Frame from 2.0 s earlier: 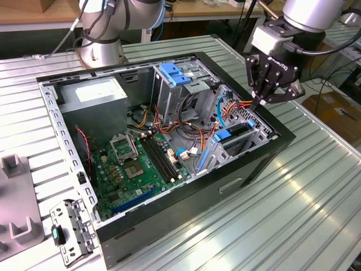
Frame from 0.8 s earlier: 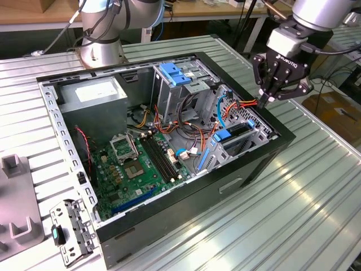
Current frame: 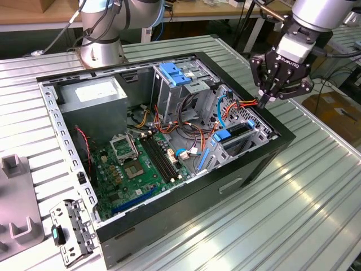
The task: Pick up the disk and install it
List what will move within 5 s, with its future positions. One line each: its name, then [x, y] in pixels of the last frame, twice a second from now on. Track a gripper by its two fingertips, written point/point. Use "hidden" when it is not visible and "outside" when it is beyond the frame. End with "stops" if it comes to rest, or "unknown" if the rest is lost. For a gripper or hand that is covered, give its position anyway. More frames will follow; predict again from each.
gripper: [262, 104]/[263, 104] [262, 103]/[262, 103] [262, 100]/[262, 100] [260, 96]/[263, 98] [259, 95]/[265, 97] [256, 95]/[266, 98] [255, 97]/[264, 100] [254, 99]/[263, 101] [255, 99]/[264, 100] [255, 100]/[263, 101] [258, 98]/[261, 98]

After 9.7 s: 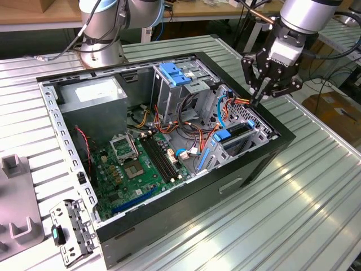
black SATA power connector: [252, 103] [251, 104] [250, 104] [248, 105] [248, 105] [247, 105] [245, 106] [245, 107] [243, 108] [243, 109] [241, 112]
gripper: [254, 100]/[256, 102] [253, 101]/[256, 102] [252, 101]/[255, 103] [250, 102]/[252, 104] [250, 102]/[252, 104] [249, 103]/[252, 104] [247, 103]/[250, 105] [247, 104]/[250, 106] [246, 105]/[248, 107] [246, 106]/[248, 108] [243, 108]/[245, 110]

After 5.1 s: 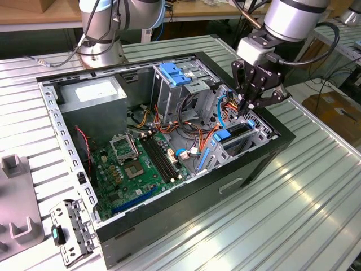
black SATA power connector: [240, 112] [240, 115] [240, 118] [240, 119] stops
gripper: [243, 109]/[245, 111] [243, 113]/[245, 115] [242, 115]/[244, 117] [242, 117]/[244, 119] stops

